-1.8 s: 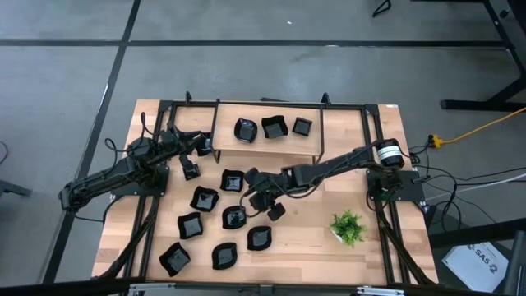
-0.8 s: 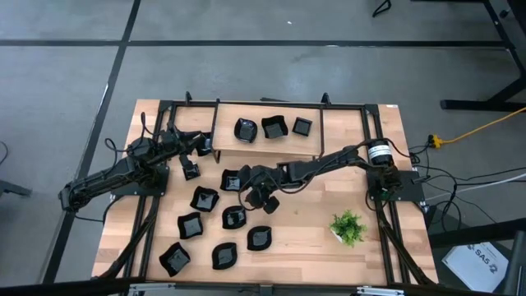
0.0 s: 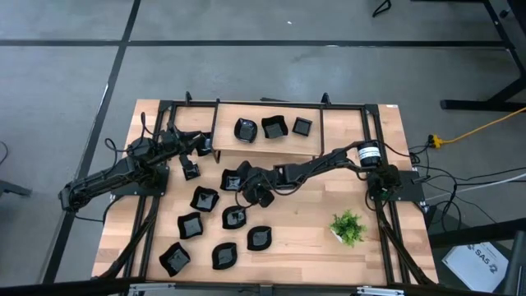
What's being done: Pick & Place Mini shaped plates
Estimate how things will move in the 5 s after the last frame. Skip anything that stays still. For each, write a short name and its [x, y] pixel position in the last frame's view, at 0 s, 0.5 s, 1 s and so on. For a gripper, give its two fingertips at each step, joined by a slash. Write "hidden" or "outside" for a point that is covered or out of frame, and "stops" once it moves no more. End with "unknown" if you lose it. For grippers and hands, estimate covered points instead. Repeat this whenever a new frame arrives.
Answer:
black wavy square plate: [233, 181] [235, 174] [244, 167] hidden hidden hidden hidden hidden hidden hidden hidden
robot's right gripper: [240, 188]/[237, 185] [238, 186]/[238, 186] [242, 185]/[242, 185] [252, 167]/[252, 167] [271, 151]/[271, 151] [278, 127]/[278, 127] [273, 128]/[273, 128] [270, 133]/[270, 133] [272, 134]/[272, 132] [274, 140]/[274, 134] [284, 157]/[284, 151]

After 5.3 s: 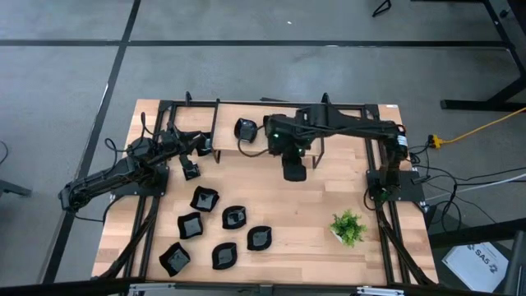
black leaf-shaped plate: [260, 238] [260, 238] [260, 238] [260, 238] [260, 238] [260, 238] [260, 238] [262, 237] [263, 236] [265, 220] [266, 200]
robot's right gripper: [284, 167]/[283, 161] [274, 208]/[272, 201] [275, 238]/[271, 232] [272, 240]/[267, 234] [268, 249]/[263, 244] [271, 254]/[265, 249] [270, 254]/[264, 250] [268, 252]/[263, 248] [266, 247]/[266, 247] [276, 235]/[276, 235] [274, 210]/[274, 210]

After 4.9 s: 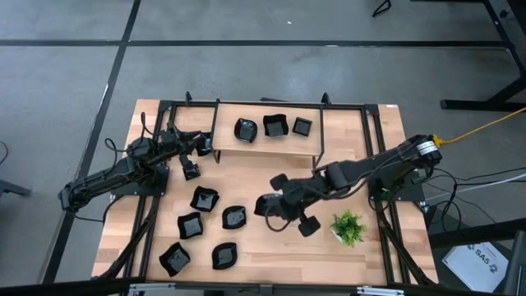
black leaf-shaped plate: [267, 205] [260, 180] [253, 158] [246, 137] [241, 121] [242, 123] [247, 113] [250, 115] [247, 118] [247, 124] [247, 127]
robot's right gripper: [276, 215]/[275, 215] [269, 188]/[269, 188] [256, 168]/[256, 168] [242, 137]/[242, 137] [242, 133]/[242, 133] [246, 130]/[246, 130] [248, 110]/[248, 110] [247, 113]/[247, 113] [243, 119]/[243, 119] [247, 126]/[247, 125] [246, 127]/[246, 127]

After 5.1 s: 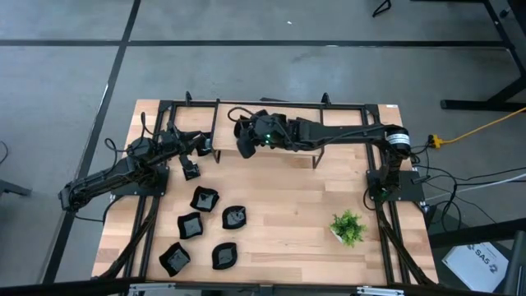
robot's right gripper: [244, 129]/[245, 129] [244, 131]/[244, 130] [241, 133]/[246, 130] [235, 141]/[237, 135] [260, 148]/[262, 141] [287, 156]/[287, 149] [305, 162]/[305, 155] [321, 164]/[321, 156] [327, 166]/[327, 158] [331, 169]/[330, 162] [326, 164]/[327, 157]

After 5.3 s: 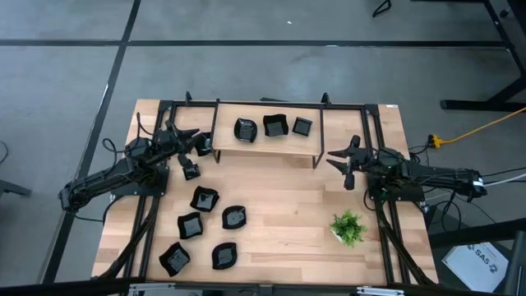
robot's left gripper: [200, 131]/[202, 134] [203, 138]/[204, 143] [203, 146]/[204, 150] [193, 130]/[196, 133] [182, 142]/[185, 145] [192, 141]/[194, 145] [189, 141]/[192, 143] [189, 142]/[192, 144] [193, 145]/[196, 148] [201, 154]/[203, 157] [205, 153]/[207, 156]

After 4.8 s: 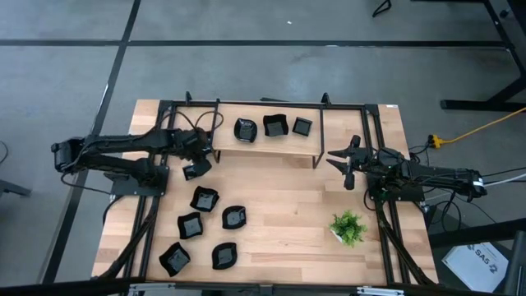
black wavy square plate: [275, 125] [276, 125] [277, 126] [277, 126] [277, 126] [280, 126] [283, 126] [286, 127] stops
black leaf-shaped plate: [246, 130] [246, 131] [247, 132] [247, 132] [247, 132] [250, 132] [253, 132] [255, 133] stops
wooden shelf with metal frame: [268, 131] [268, 132] [269, 132] [270, 132] [270, 132] [272, 132] [275, 132] [277, 133] stops
black leaf-shaped plate: [246, 130] [246, 131] [247, 132] [247, 133] [247, 133] [250, 133] [253, 133] [255, 133] stops
black wavy square plate: [275, 127] [276, 127] [277, 127] [277, 127] [277, 127] [280, 127] [283, 127] [286, 128] stops
small black square plate: [302, 127] [303, 127] [303, 127] [304, 127] [304, 127] [306, 127] [309, 127] [312, 128] stops
robot's left gripper: [204, 154]/[206, 157] [205, 154]/[207, 157] [204, 153]/[208, 159] [205, 143]/[209, 148] [205, 138]/[205, 138] [213, 139]/[213, 140] [222, 139]/[222, 139] [226, 138]/[226, 138] [221, 137]/[221, 137] [210, 139]/[210, 139] [208, 138]/[211, 141]

